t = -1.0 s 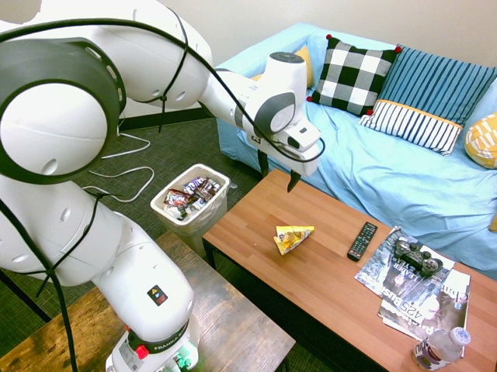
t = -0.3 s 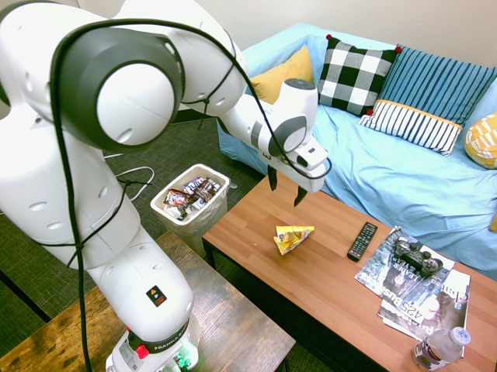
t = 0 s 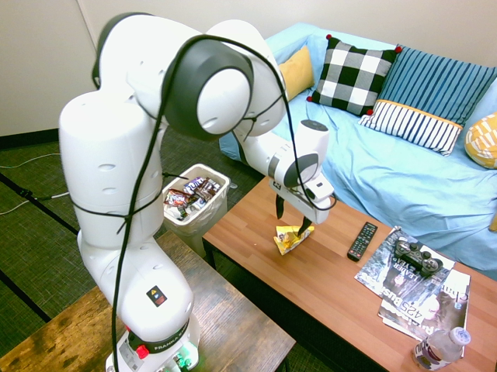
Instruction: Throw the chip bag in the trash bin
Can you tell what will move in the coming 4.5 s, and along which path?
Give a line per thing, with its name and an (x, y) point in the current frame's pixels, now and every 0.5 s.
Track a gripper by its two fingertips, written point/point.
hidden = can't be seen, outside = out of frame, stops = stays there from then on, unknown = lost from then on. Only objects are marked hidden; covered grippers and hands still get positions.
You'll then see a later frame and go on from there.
yellow chip bag: (291, 238) (292, 238) (290, 239) (290, 242) (280, 229) (244, 192) (203, 172) (186, 171) stops
gripper: (300, 230)/(282, 214) (302, 248)/(286, 233) (299, 249)/(283, 234) (297, 250)/(284, 236) (292, 243)/(287, 238) (247, 191)/(246, 191) (201, 166)/(201, 166) (186, 173)/(186, 173) (185, 172)/(185, 172) (184, 167)/(178, 167)

